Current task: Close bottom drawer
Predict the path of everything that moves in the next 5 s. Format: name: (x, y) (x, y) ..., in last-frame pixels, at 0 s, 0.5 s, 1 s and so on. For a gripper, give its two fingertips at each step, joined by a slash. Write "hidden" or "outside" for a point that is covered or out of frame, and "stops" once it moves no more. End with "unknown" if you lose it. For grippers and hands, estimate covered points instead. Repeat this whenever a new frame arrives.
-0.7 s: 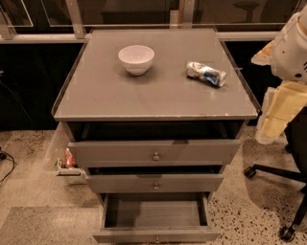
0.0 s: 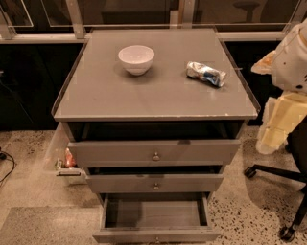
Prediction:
robot gripper with yellow fingers: (252, 69)/(264, 149) (245, 123)/(253, 183) (237, 177)/(242, 216) (234, 216)/(236, 228) (233, 220)/(236, 228) (232, 224)/(234, 232) (228, 235)/(230, 243) (223, 233)/(225, 240) (219, 234)/(221, 240) (213, 235)/(215, 241) (206, 236)/(207, 241)

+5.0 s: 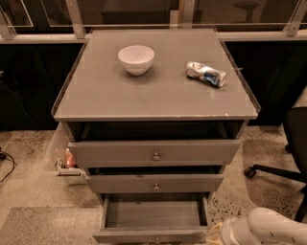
grey wooden drawer with knob: (156, 215) (156, 215) (156, 215) (156, 215) (156, 215) (156, 215) (156, 215) (156, 215) (156, 214) (156, 204) (156, 201)
robot gripper with yellow fingers: (206, 236)/(207, 241) (198, 235)/(200, 240) (195, 236)/(196, 240) (194, 237)/(195, 242) (193, 239)/(194, 243) (191, 239)/(193, 243) (190, 239)/(191, 243) (190, 237)/(192, 243) (190, 235)/(193, 243) (189, 224)/(192, 241) (185, 221)/(187, 230)

